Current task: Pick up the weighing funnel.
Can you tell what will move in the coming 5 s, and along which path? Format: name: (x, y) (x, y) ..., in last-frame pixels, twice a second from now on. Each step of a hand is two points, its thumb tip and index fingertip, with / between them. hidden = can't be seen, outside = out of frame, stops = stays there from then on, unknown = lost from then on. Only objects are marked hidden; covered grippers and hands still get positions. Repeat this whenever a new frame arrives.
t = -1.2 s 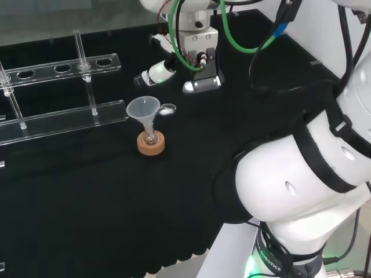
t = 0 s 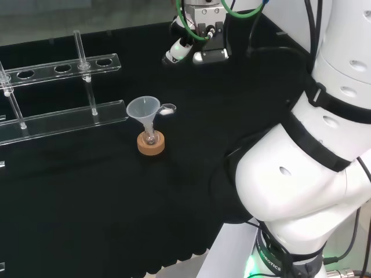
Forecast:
white and black robot hand: (165, 61)/(196, 61) (166, 82)/(192, 77) (167, 100)/(189, 92) (166, 107)/(187, 99) (164, 114)/(185, 106) (166, 116)/(185, 108) (167, 117)/(185, 108) (168, 116)/(185, 108) (166, 117)/(183, 108) stops

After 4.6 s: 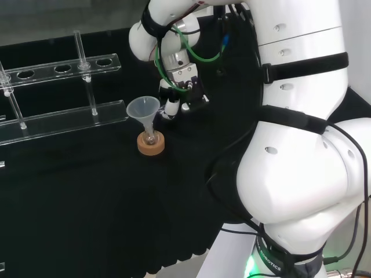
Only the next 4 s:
small glass weighing funnel with white powder: (166, 109) (166, 109) (166, 109) (166, 109) (166, 109) (166, 110) (166, 106) (169, 96) (170, 89)
white and black robot hand: (166, 119)/(182, 110) (165, 119)/(182, 110) (165, 119)/(181, 110) (165, 119)/(181, 109) (167, 119)/(183, 110) (166, 120)/(181, 110) (167, 116)/(181, 107) (172, 105)/(186, 96) (176, 96)/(190, 87)

